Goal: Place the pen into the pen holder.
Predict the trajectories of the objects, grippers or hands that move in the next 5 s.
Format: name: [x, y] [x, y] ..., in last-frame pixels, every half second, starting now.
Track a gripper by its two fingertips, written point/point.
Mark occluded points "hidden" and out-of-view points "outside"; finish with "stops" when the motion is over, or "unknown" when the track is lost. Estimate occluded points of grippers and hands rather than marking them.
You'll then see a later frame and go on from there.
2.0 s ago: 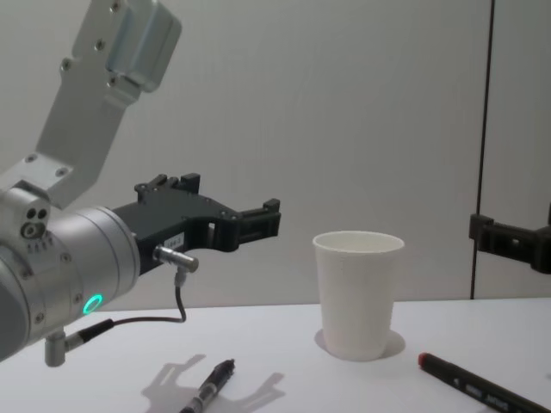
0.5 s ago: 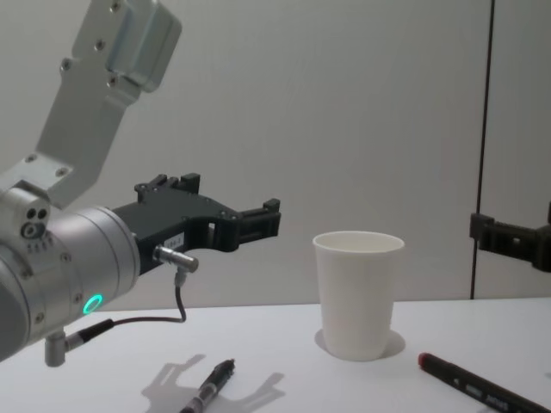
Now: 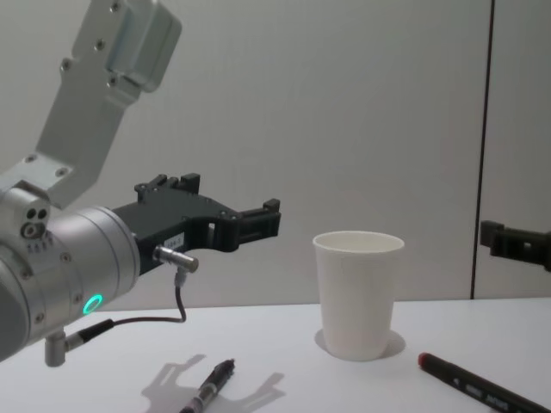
right gripper: [486, 232]/[549, 219] [488, 263]/[549, 248] [467, 298]/[542, 281] [451, 340]/[524, 316] [439, 369]/[512, 342] [435, 384]/[508, 357] [434, 390]/[507, 364] [434, 393]/[507, 368] [435, 395]/[504, 373] [438, 394]/[498, 375] [444, 391]/[497, 376]

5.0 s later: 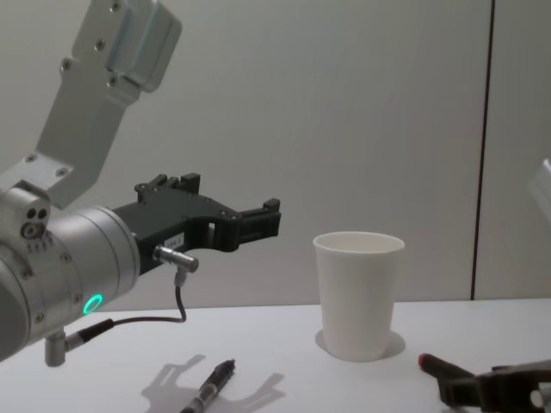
black marker with red ends: [489, 390] [492, 391] [491, 386] [488, 351] [486, 290] [467, 236] [436, 187] [399, 161] [368, 163] [353, 163] [343, 174]
right gripper: [444, 391]/[497, 376] [463, 386]/[486, 377] [464, 377]/[482, 370] [460, 338]/[479, 332] [457, 272]/[478, 266] [439, 217]/[460, 210] [411, 169]/[432, 161] [378, 145]/[398, 136] [347, 147]/[366, 138] [333, 148]/[352, 140] [322, 159]/[341, 149]

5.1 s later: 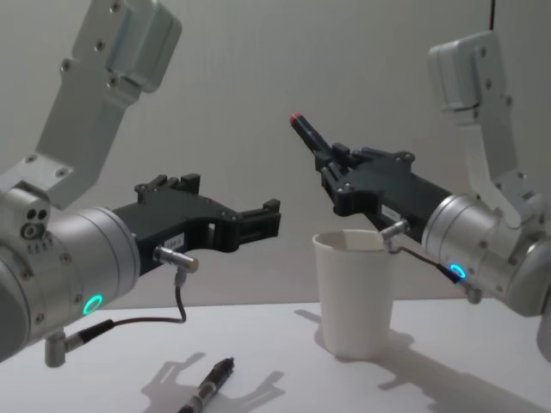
black marker with red ends: [341, 176] [331, 183] [341, 237] [347, 270] stops
right gripper: [320, 161]/[339, 151] [309, 167]/[327, 157] [299, 177]/[331, 161] [300, 178]/[344, 158] [318, 167]/[372, 145] [337, 156]/[399, 133] [363, 149]/[433, 128] [400, 160]/[475, 142] [435, 186]/[510, 171] [464, 215]/[539, 201] [476, 226]/[549, 213]

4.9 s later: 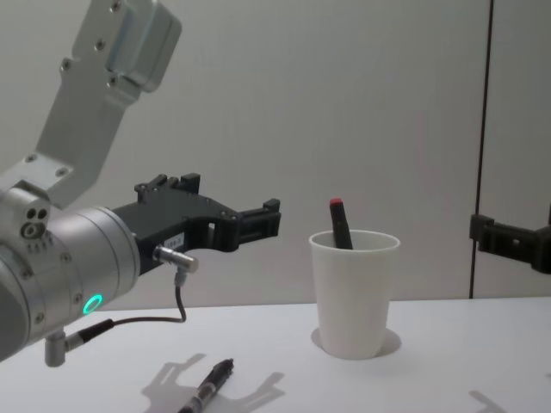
left gripper: [192, 182]/[273, 207] [188, 187]/[269, 212] [177, 199]/[260, 223] [157, 234]/[244, 258] [146, 286]/[236, 311] [140, 334]/[232, 354] [143, 362]/[235, 380] [141, 380]/[233, 399] [140, 389]/[230, 408] [142, 393]/[229, 411] [150, 395]/[235, 411]

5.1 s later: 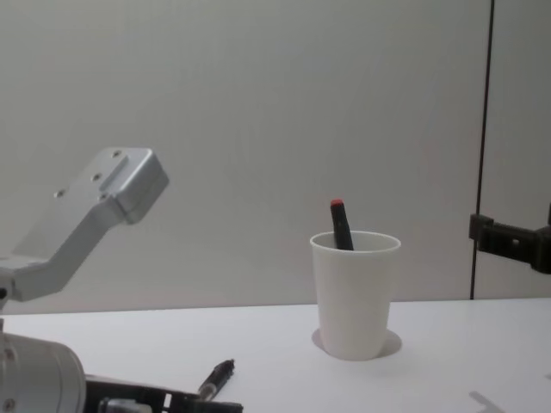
black and clear ballpoint pen: [201, 398] [201, 398] [201, 398] [201, 398] [201, 398] [203, 395] [206, 388] [205, 368] [186, 293] [181, 223] [231, 177]
left gripper: [152, 396]/[237, 411] [160, 398]/[244, 411] [163, 401]/[247, 411] [165, 403]/[247, 411] [175, 405]/[235, 411] [186, 402]/[223, 408] [193, 395]/[216, 400] [196, 374]/[206, 378] [177, 300]/[187, 303] [170, 230]/[181, 234] [218, 187]/[228, 190]

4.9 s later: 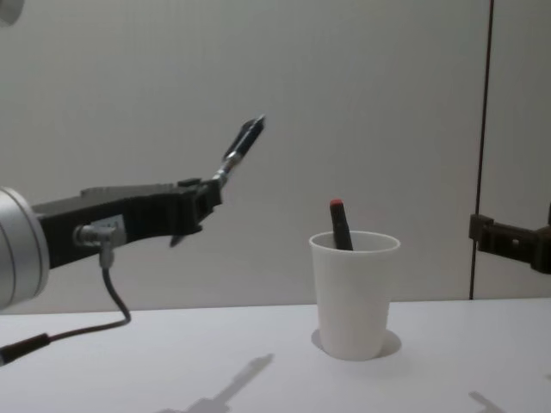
black and clear ballpoint pen: [218, 181] [282, 160] [348, 166] [406, 171] [418, 172] [423, 173] stops
left gripper: [205, 190]/[215, 194] [269, 172]/[278, 175] [333, 179]/[342, 182] [388, 186]/[397, 188] [401, 188]/[410, 189] stops
right gripper: [476, 226]/[549, 213] [476, 226]/[549, 213] [476, 226]/[549, 213] [476, 226]/[549, 213] [467, 214]/[542, 206] [476, 193]/[542, 202] [536, 178]/[549, 159] outside outside [529, 161]/[534, 57] [504, 156]/[499, 55]

